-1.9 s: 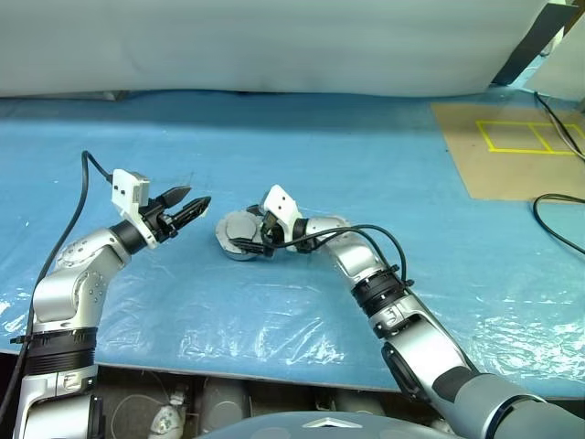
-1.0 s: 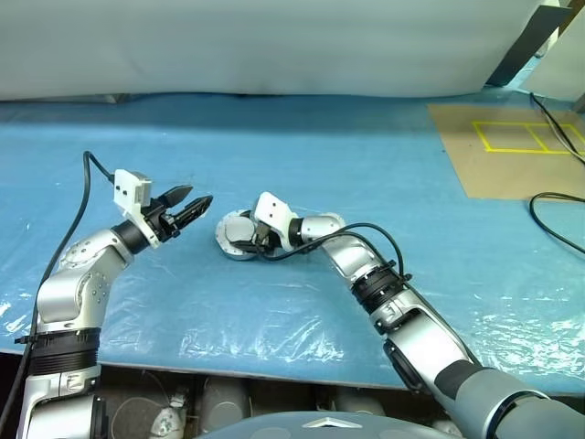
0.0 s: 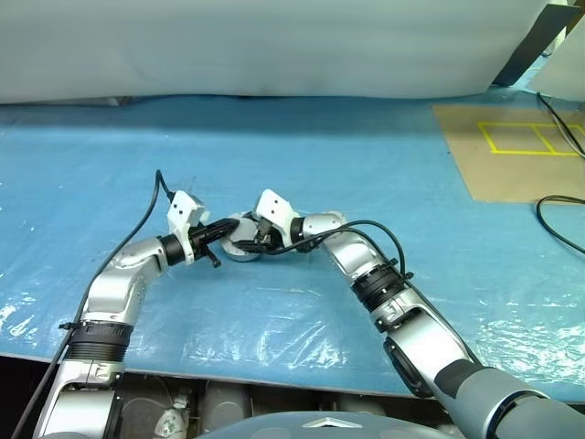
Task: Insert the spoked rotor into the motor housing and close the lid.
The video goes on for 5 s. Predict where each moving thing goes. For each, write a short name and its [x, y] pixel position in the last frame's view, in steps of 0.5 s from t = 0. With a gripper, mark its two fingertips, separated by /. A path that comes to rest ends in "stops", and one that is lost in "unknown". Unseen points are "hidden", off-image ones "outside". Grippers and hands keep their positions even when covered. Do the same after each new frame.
round grey motor lid: [242, 234] [242, 234] [243, 234] [246, 233] [248, 232] [249, 231] [250, 230] [248, 226] [247, 219] [245, 213] [239, 193]
round grey motor housing: [243, 239] [243, 239] [244, 239] [247, 238] [249, 237] [250, 236] [250, 234] [249, 230] [247, 224] [246, 218] [240, 198]
left gripper: [234, 220]/[239, 222] [227, 224]/[232, 226] [225, 228]/[229, 229] [226, 231]/[230, 233] [227, 229]/[232, 231] [228, 229]/[233, 230] [229, 229]/[233, 230] [222, 220]/[226, 221] [212, 206]/[216, 206] [202, 192]/[206, 191] [183, 189]/[183, 183]
right gripper: [232, 243]/[243, 216] [233, 243]/[243, 216] [234, 243]/[244, 216] [240, 239]/[252, 213] [252, 227]/[268, 207] [258, 233]/[265, 233] [260, 234]/[263, 240] [263, 229]/[266, 235] [264, 222]/[267, 229] [265, 215]/[268, 223] [262, 197]/[266, 207]

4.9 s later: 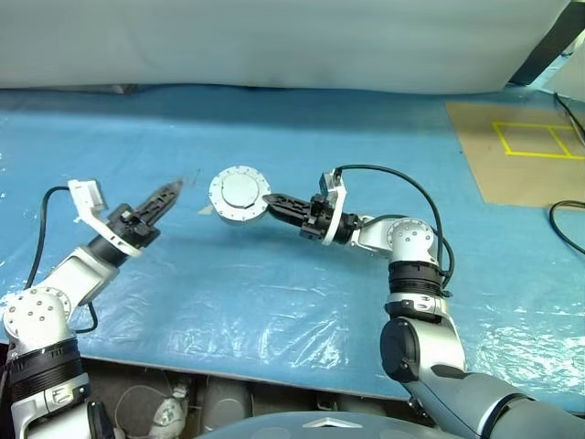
round grey motor lid: [239, 192] [238, 195] [237, 200] [235, 203] [234, 201] [239, 202] [182, 180] [164, 186] [161, 202] stops
round grey motor housing: [240, 198] [239, 199] [238, 204] [236, 205] [235, 204] [239, 205] [183, 182] [166, 190] [163, 208] stops
left gripper: [179, 185]/[182, 180] [197, 208]/[189, 192] [228, 216]/[230, 198] [237, 204]/[241, 191] [238, 199]/[242, 187] [241, 201]/[244, 189] [183, 179]/[182, 165] [141, 187]/[140, 174] [107, 204]/[108, 192] [137, 199]/[145, 198] [195, 196]/[212, 207]
right gripper: [262, 197]/[266, 207] [261, 199]/[265, 209] [259, 203]/[264, 212] [257, 205]/[263, 213] [257, 203]/[262, 211] [260, 197]/[265, 207] [270, 194]/[275, 201] [270, 202]/[275, 207] [268, 211]/[272, 216] [278, 209]/[288, 208] [292, 206]/[308, 198]

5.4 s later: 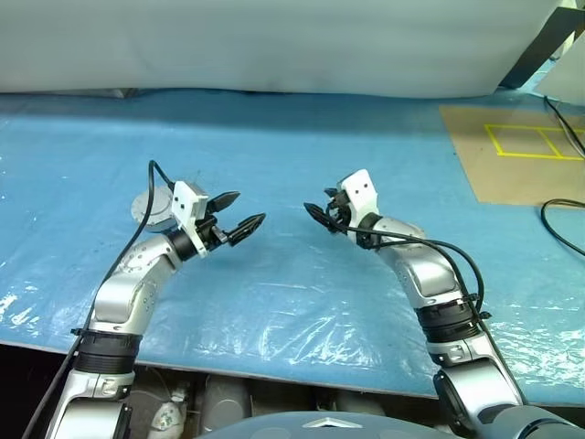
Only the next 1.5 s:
left gripper: [240, 193]/[266, 214] [234, 190]/[260, 209] [228, 191]/[255, 208] [225, 194]/[252, 211]
right gripper: [303, 203]/[324, 190] [300, 201]/[321, 188] [295, 200]/[316, 186] [291, 200]/[311, 186]

